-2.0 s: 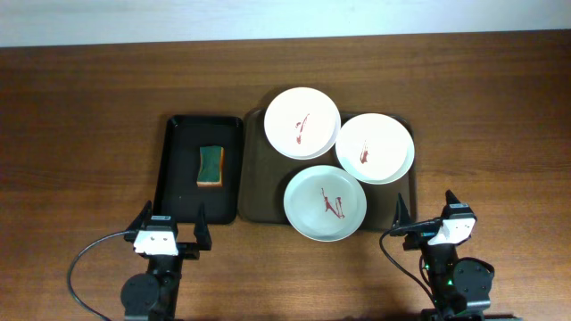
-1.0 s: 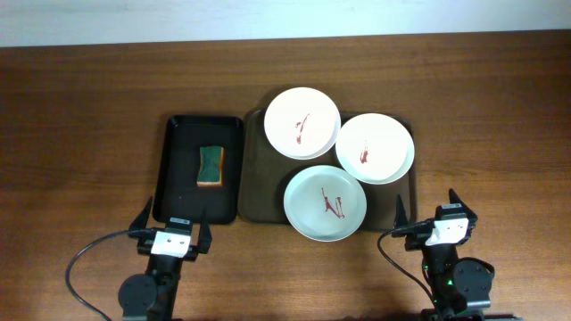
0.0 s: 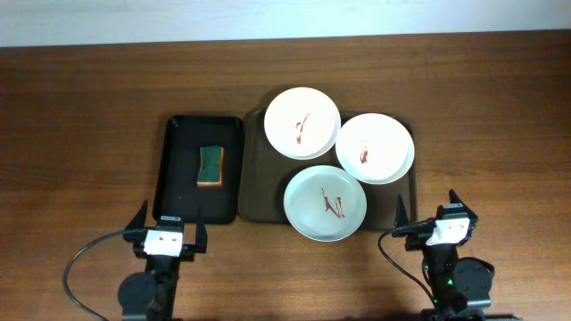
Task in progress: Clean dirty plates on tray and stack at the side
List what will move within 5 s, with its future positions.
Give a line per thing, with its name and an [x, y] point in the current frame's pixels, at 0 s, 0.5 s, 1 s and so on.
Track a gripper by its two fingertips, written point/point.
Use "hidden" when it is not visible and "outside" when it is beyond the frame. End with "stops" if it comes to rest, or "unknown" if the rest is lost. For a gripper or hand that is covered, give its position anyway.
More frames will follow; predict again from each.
robot's left gripper: [150, 203]/[199, 208] [147, 204]/[197, 210] [154, 192]/[202, 201] [168, 147]/[213, 154] [194, 165]/[220, 166] [206, 169]/[226, 172] [200, 166]/[221, 169] [202, 166]/[222, 169] [213, 167]/[213, 167] stops
robot's right gripper: [401, 197]/[448, 192] [404, 186]/[452, 183] [389, 184]/[433, 180] [377, 187]/[416, 184] [373, 191]/[406, 190] [373, 191]/[406, 191] [373, 191]/[407, 191] [373, 191]/[407, 190] [373, 191]/[407, 190] [384, 187]/[394, 187] [366, 203]/[369, 203]

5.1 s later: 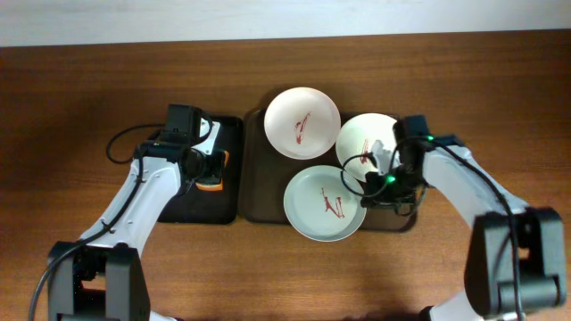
green and orange sponge: [212, 170] [212, 170] [212, 170] [212, 170] [212, 165] [207, 136] [194, 96] [194, 96] [197, 108] [211, 165] [235, 173]
pale blue plate: [325, 203] [326, 204] [327, 205] [327, 207] [320, 212] [310, 203] stops
robot's left gripper: [213, 169]/[213, 169] [213, 169]/[213, 169] [213, 169]/[213, 169] [213, 169]/[213, 169] [213, 169]/[213, 169] [203, 126]/[203, 126] [191, 103]/[191, 103] [191, 103]/[191, 103] [191, 104]/[191, 104] [212, 168]/[212, 168] [241, 166]/[241, 166]
robot's right gripper: [361, 206]/[364, 206] [358, 212]/[362, 212] [372, 195]/[377, 195] [366, 208]/[373, 208] [357, 206]/[358, 206] [347, 199]/[347, 199] stops

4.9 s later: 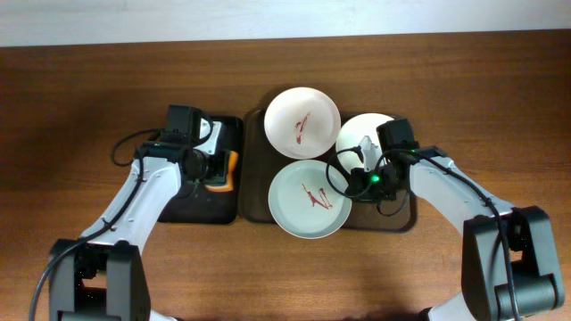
green and orange sponge: [222, 171] [285, 180] [331, 190] [330, 200] [310, 193] [308, 193] [307, 193] [307, 193] [294, 190] [260, 160] [215, 159]
pale blue plate: [310, 199] [310, 199] [310, 199] [308, 197] [292, 186] stops
pinkish white plate: [302, 123] [302, 123] [302, 123] [302, 121] [302, 113] stops
robot's left gripper: [224, 170]/[224, 170] [303, 173]/[303, 173] [335, 190]/[335, 190] [327, 201]/[327, 201] [304, 191]/[304, 191] [303, 190]/[303, 190] [303, 191]/[303, 191] [303, 191]/[303, 191] [288, 188]/[288, 188] [258, 161]/[258, 161] [208, 160]/[208, 160]
robot's right gripper: [347, 195]/[347, 195] [347, 195]/[347, 195] [347, 195]/[347, 195] [348, 196]/[348, 196] [342, 196]/[352, 197] [324, 193]/[336, 194] [327, 191]/[334, 192] [325, 191]/[327, 192] stops

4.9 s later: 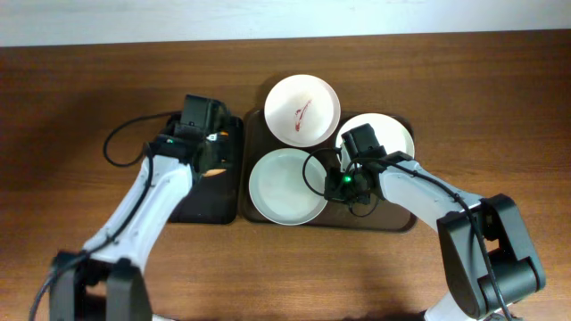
green and orange sponge: [215, 154] [212, 176] stops
pale blue plate: [288, 186] [288, 186] [288, 186] [288, 186] [290, 187] [310, 189] [330, 175] [342, 159] [423, 138] [480, 158] [478, 157]
robot's left gripper: [211, 153]/[211, 153] [203, 175]/[218, 175] [212, 167]/[217, 167] [197, 183]/[223, 184] [205, 182]/[221, 182] [208, 161]/[231, 160] [202, 165]/[238, 165] [202, 165]/[239, 165] stops
robot's right gripper: [326, 195]/[327, 195] [326, 195]/[327, 195] [326, 195]/[327, 195] [326, 195]/[327, 196] [327, 196]/[327, 196] [348, 186]/[348, 186] [372, 164]/[372, 163] [380, 151]/[380, 151] [482, 144]/[482, 145] [505, 177]/[509, 182] [412, 118]/[427, 123]

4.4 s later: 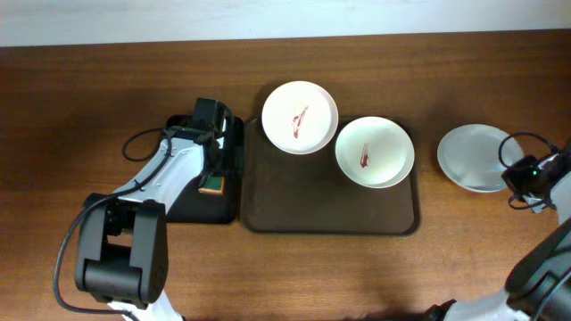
pinkish white plate: [300, 117] [300, 117] [300, 117] [300, 117] [300, 136] [297, 169] [294, 182] stops
robot's left gripper: [200, 168]/[239, 168] [199, 169]/[239, 168] [199, 169]/[239, 169] [199, 170]/[239, 170] [199, 170]/[239, 170] [199, 170]/[239, 170] [209, 175]/[230, 175] [218, 171]/[218, 171] [214, 125]/[214, 125] [194, 97]/[194, 97] [215, 152]/[215, 152]
robot's right gripper: [509, 181]/[511, 183] [441, 127]/[455, 136] [334, 109]/[357, 105] [329, 117]/[346, 116] [330, 128]/[330, 128] [336, 169]/[336, 169] [332, 177]/[332, 177] stops

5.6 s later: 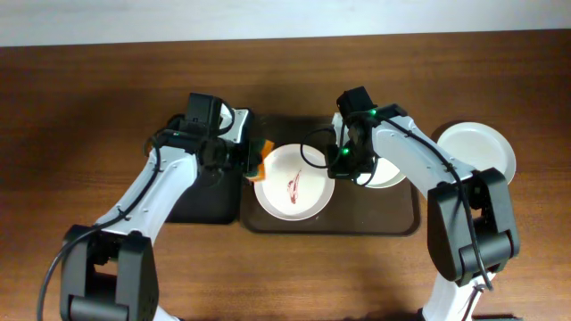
green and orange sponge: [258, 160] [273, 169] [289, 177] [295, 183] [295, 187] [295, 187] [288, 193] [282, 198] [288, 187] [296, 187] [299, 193]
robot's left gripper: [261, 160]/[261, 160] [301, 184]/[301, 184] [303, 182]/[303, 182] [298, 189]/[298, 189] [298, 189]/[298, 189] [298, 189]/[298, 189] [295, 187]/[295, 187] [281, 200]/[281, 200] [294, 185]/[294, 185] [301, 189]/[301, 189] [304, 194]/[304, 194]

